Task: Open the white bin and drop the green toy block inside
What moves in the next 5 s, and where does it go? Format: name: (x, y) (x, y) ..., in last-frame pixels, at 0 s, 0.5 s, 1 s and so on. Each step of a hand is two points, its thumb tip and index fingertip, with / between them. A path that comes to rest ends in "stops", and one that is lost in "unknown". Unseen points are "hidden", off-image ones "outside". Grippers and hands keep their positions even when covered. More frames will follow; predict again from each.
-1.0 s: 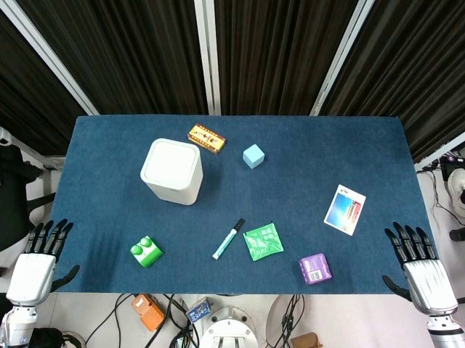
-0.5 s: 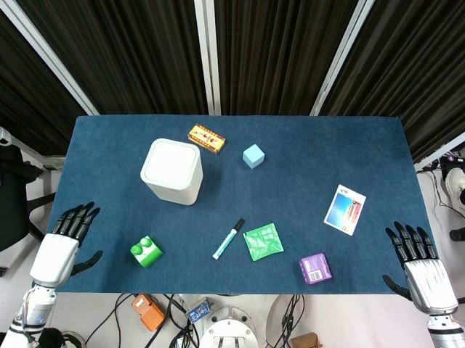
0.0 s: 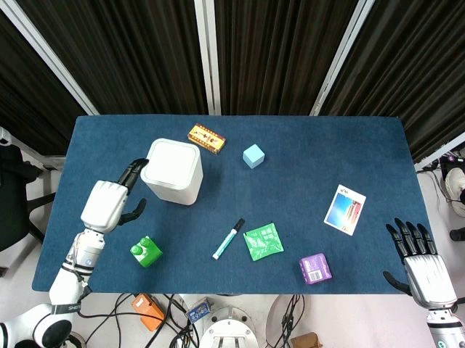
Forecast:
green toy block: (147, 252) (147, 252) (147, 252) (147, 252) (147, 252) (147, 252) (146, 246) (149, 220) (162, 177) (170, 174) (177, 180)
left robot hand: (145, 199)/(148, 160) (161, 205)/(168, 172) (169, 201)/(178, 164) (167, 220)/(174, 175) (161, 255)/(173, 212) (151, 263)/(162, 226) (145, 262)/(151, 227) (151, 238)/(151, 202) (167, 194)/(161, 158) (183, 182)/(172, 141) (165, 215)/(159, 169)

